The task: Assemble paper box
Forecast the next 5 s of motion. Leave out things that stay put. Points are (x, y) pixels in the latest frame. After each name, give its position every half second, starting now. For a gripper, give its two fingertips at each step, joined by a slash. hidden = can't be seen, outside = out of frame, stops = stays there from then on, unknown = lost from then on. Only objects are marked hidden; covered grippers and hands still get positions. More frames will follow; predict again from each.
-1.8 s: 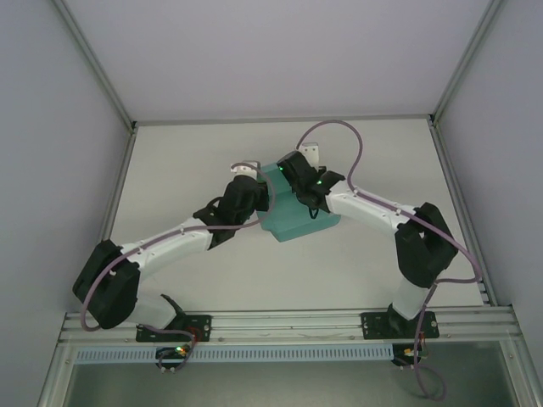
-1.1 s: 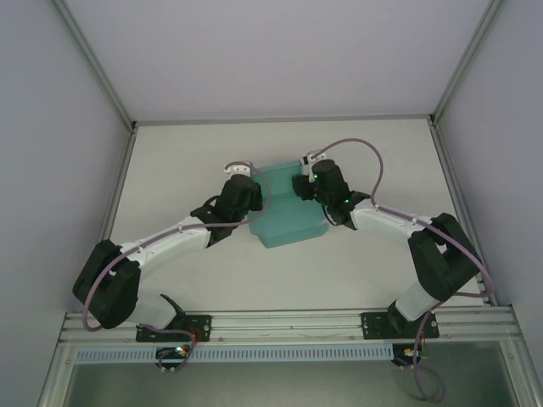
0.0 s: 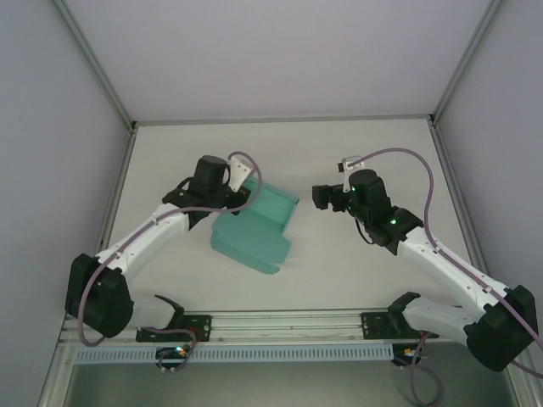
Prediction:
teal paper box: (255, 224) (264, 236) (271, 242) (275, 240) (277, 238) (277, 237) (277, 235) (277, 234) (274, 229) (263, 223) (265, 217)
robot's left gripper: (248, 190)/(249, 190) (273, 220)/(274, 221) (277, 220)/(277, 221) (278, 217)/(279, 222) (281, 210)/(286, 226) (270, 184)/(287, 209) (198, 179)/(229, 181) (191, 214)/(220, 209) (191, 214)/(220, 209) (191, 214)/(220, 210) (187, 210)/(212, 200)
robot's right gripper: (318, 184)/(349, 179) (335, 191)/(367, 189) (340, 198)/(372, 196) (340, 197)/(371, 196) (336, 199)/(366, 197) (333, 200)/(363, 197) (291, 204)/(305, 183) (274, 217)/(274, 196) (277, 216)/(277, 211) (271, 211)/(271, 210) (281, 200)/(282, 199)

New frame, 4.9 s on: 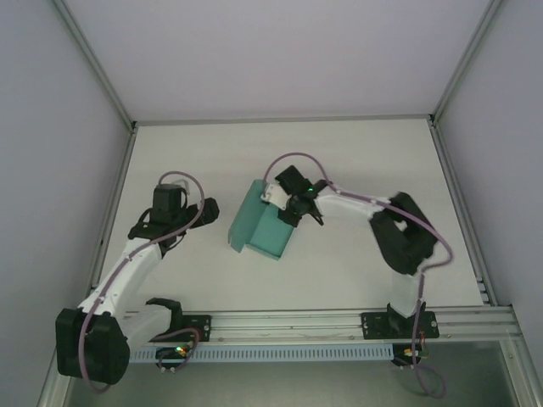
teal paper box: (264, 220) (272, 205) (280, 190) (286, 179) (285, 174) (289, 169) (288, 171) (289, 189) (290, 194) stops
robot's left gripper: (185, 213)/(213, 204) (234, 189)/(251, 184) (262, 173)/(273, 173) (267, 174)/(281, 177) (265, 172)/(279, 174) (263, 171)/(281, 172) (214, 198)/(239, 191) (186, 210)/(214, 201) (194, 211)/(221, 203) (218, 186)/(245, 189) (251, 171)/(266, 184)
robot's right gripper: (281, 210)/(282, 209) (284, 181)/(285, 180) (281, 181)/(282, 180) (284, 179)/(285, 179) (282, 172)/(284, 172) (288, 175)/(289, 175) (306, 174)/(307, 174) (312, 211)/(314, 211) (307, 219)/(319, 219) (301, 197)/(330, 190) (301, 178)/(315, 160)

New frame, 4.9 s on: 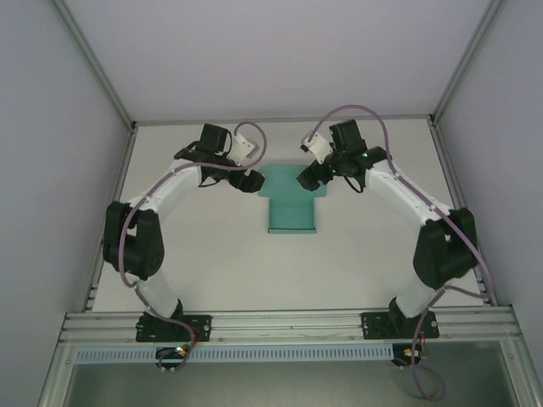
teal paper box: (292, 198) (292, 196) (292, 194) (288, 185) (286, 184) (285, 185) (284, 189) (283, 194) stops
robot's left gripper: (246, 169)/(264, 181) (260, 182)/(266, 190) (265, 180)/(265, 180) (266, 169)/(266, 169) (270, 164)/(271, 164) (269, 174)/(269, 174) (268, 178)/(268, 178) (266, 185)/(266, 185) (264, 191)/(264, 191) (253, 214)/(264, 216) (229, 194)/(258, 194)
robot's right gripper: (299, 175)/(316, 157) (311, 186)/(319, 174) (318, 177)/(318, 177) (312, 168)/(312, 168) (307, 165)/(307, 165) (305, 174)/(305, 174) (303, 180)/(303, 180) (302, 183)/(302, 183) (301, 187)/(302, 187) (299, 206)/(299, 206) (299, 209)/(299, 209)

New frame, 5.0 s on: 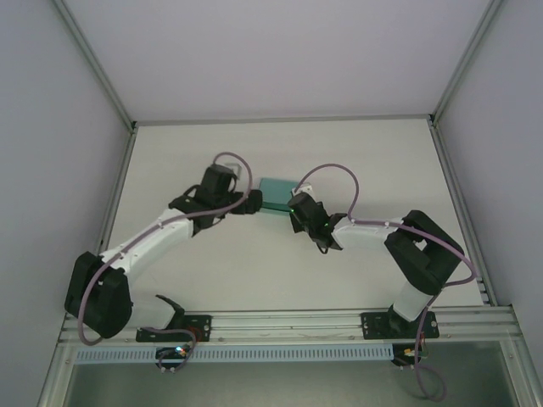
teal paper box: (279, 196) (278, 197) (277, 197) (274, 198) (268, 199) (265, 198) (275, 199) (284, 201) (292, 203) (293, 204) (286, 207)
robot's left gripper: (229, 195)/(258, 195) (240, 180)/(261, 176) (257, 189)/(267, 186) (258, 190)/(265, 187) (248, 193)/(252, 190) (247, 194)/(250, 191) (241, 197)/(258, 188) (272, 190)/(291, 214) (276, 194)/(288, 223) (275, 195)/(283, 212) (273, 196)/(278, 209)
robot's right gripper: (299, 209)/(299, 209) (293, 207)/(294, 207) (289, 220)/(307, 211) (299, 200)/(327, 195) (281, 189)/(305, 194) (267, 195)/(281, 201) (282, 193)/(290, 198) (304, 185)/(309, 193) (305, 194)/(308, 205) (302, 193)/(304, 205) (302, 181)/(305, 210)

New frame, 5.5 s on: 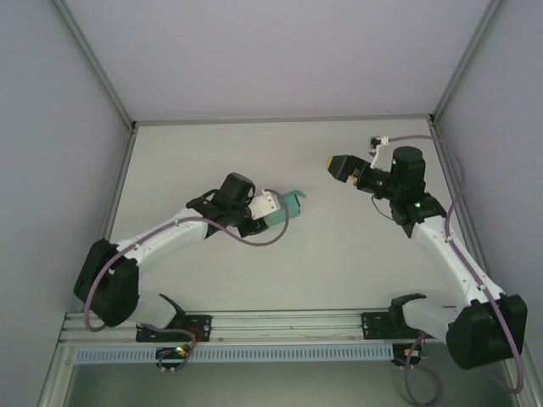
robot's left gripper: (262, 210)/(267, 222) (264, 217)/(269, 228) (262, 217)/(267, 228) (263, 217)/(267, 228) (263, 217)/(267, 228) (261, 216)/(267, 228) (263, 218)/(269, 229) (264, 217)/(269, 229) (263, 216)/(269, 229) (266, 207)/(278, 233) (233, 197)/(253, 210)
robot's right gripper: (327, 161)/(344, 167) (297, 190)/(311, 183) (292, 204)/(302, 198) (292, 197)/(298, 193) (293, 199)/(293, 199) stops

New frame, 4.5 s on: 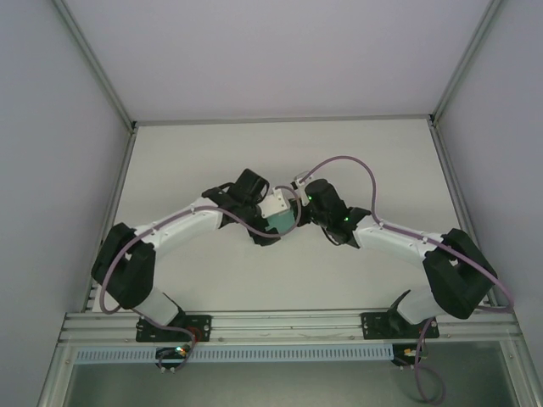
robot's left gripper: (266, 206)/(278, 233) (233, 197)/(252, 211) (232, 209)/(246, 218) (240, 211)/(246, 215) (243, 209)/(246, 210) (242, 210)/(242, 210) (243, 207)/(243, 207) (244, 209)/(244, 209) (244, 209)/(244, 209) (245, 211)/(245, 211) (251, 210)/(251, 210)
robot's right gripper: (293, 201)/(293, 201) (295, 202)/(295, 202) (294, 204)/(294, 204) (292, 204)/(292, 204) (291, 205)/(291, 205) (291, 205)/(291, 205) (290, 208)/(290, 208) (290, 209)/(290, 209) (290, 208)/(290, 208) (290, 210)/(290, 210) (282, 216)/(298, 208)

